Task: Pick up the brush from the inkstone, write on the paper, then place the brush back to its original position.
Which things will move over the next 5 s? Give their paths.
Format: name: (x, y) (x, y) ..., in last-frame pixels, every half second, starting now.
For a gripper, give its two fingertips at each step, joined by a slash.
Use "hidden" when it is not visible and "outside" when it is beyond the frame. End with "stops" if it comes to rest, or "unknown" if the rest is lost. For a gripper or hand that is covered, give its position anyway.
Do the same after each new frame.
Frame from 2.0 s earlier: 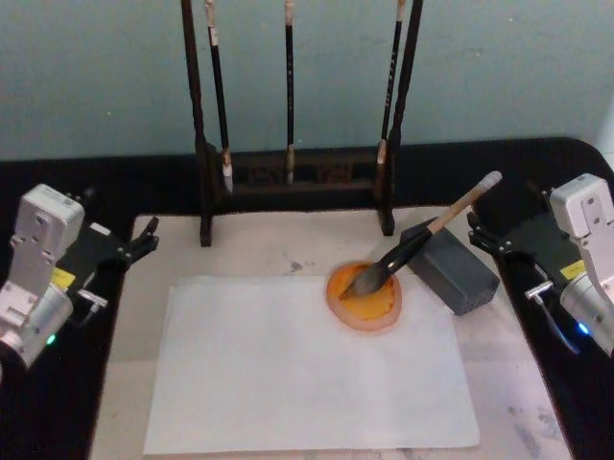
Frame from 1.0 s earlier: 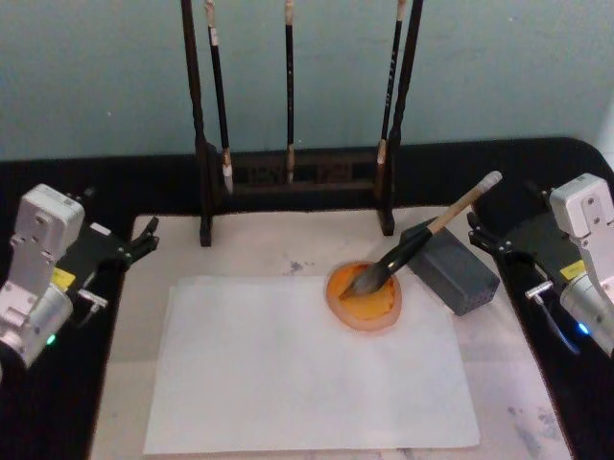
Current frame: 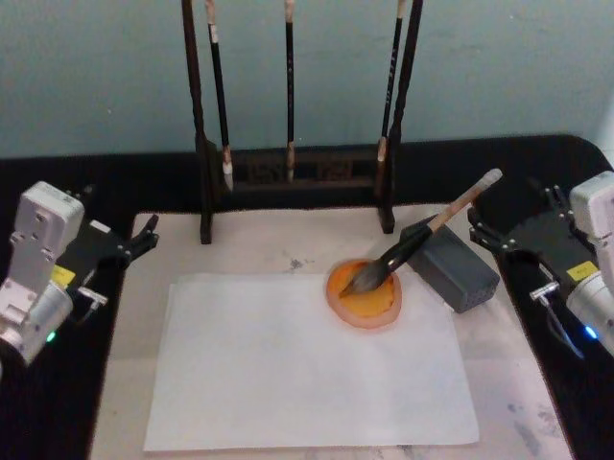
robot's right gripper: (472, 212)/(530, 181) (491, 215)/(543, 207) (490, 203)/(521, 222) (478, 191)/(501, 218) (472, 178)/(490, 206) (464, 173)/(482, 202) (457, 166)/(475, 196) (458, 167)/(474, 195) (462, 174)/(471, 188) (466, 180)/(469, 185) (463, 176)/(466, 181)

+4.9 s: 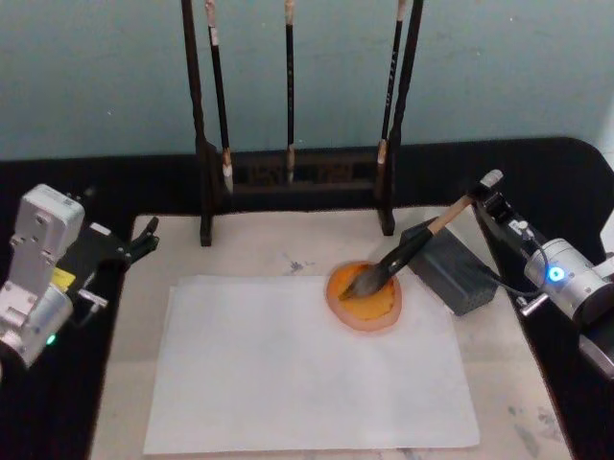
large calligraphy brush with wooden handle: (418, 239) (414, 227) (421, 212) (423, 203) (393, 204) (352, 211) (301, 235) (267, 261) (254, 280) (258, 282) (265, 272)
robot's right gripper: (466, 180)/(469, 185) (457, 164)/(460, 169) (463, 140)/(467, 143) (456, 124)/(462, 125) (409, 120)/(417, 116) (342, 139)/(350, 131) (284, 167)/(292, 158) (248, 189)/(255, 181) (231, 211)/(239, 203) (235, 213)/(242, 205) (243, 202)/(250, 194)

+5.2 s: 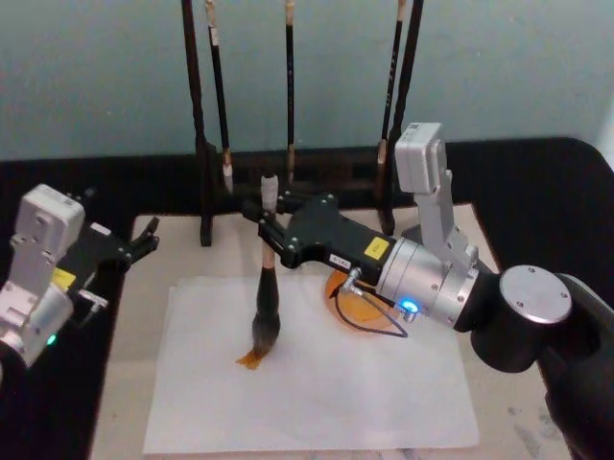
large calligraphy brush with wooden handle: (268, 268) (274, 261) (279, 251) (283, 237) (299, 218) (340, 190) (379, 183) (417, 189) (426, 205) (428, 223) (424, 234)
robot's right gripper: (247, 199)/(254, 192) (255, 191)/(262, 183) (260, 186)/(267, 179) (267, 164)/(274, 157) (284, 145)/(292, 138) (348, 104)/(356, 100) (400, 94)/(408, 92) (463, 106)/(468, 110) (483, 144)/(486, 150) (481, 167)/(484, 173) (475, 175)/(479, 181)

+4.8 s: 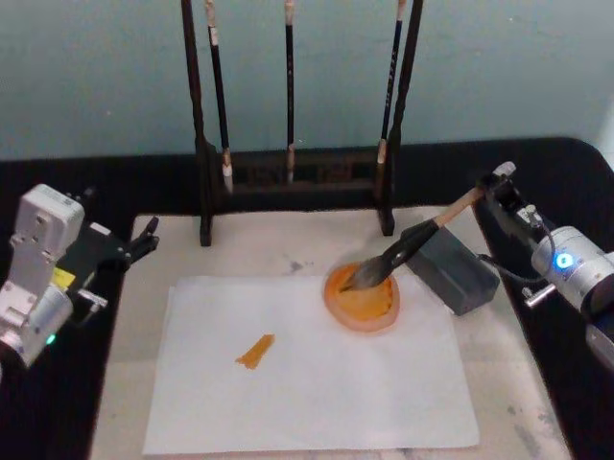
large calligraphy brush with wooden handle: (425, 231) (423, 238) (421, 241) (417, 241) stops
robot's right gripper: (477, 172)/(481, 179) (475, 181)/(479, 187) (473, 186)/(477, 192) (468, 187)/(472, 193) (467, 187)/(470, 194) (465, 185)/(471, 195) (460, 175)/(475, 202) (459, 175)/(480, 212) (481, 173)/(508, 209) (483, 169)/(535, 186) (474, 171)/(532, 171)

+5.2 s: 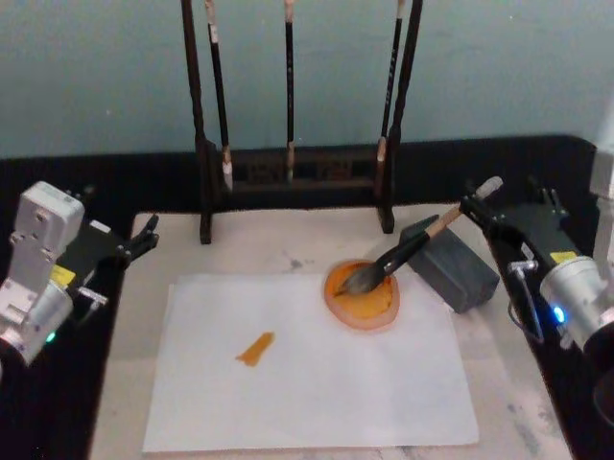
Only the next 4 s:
robot's right gripper: (468, 185)/(528, 179) (461, 209)/(523, 194) (466, 205)/(529, 191) stops

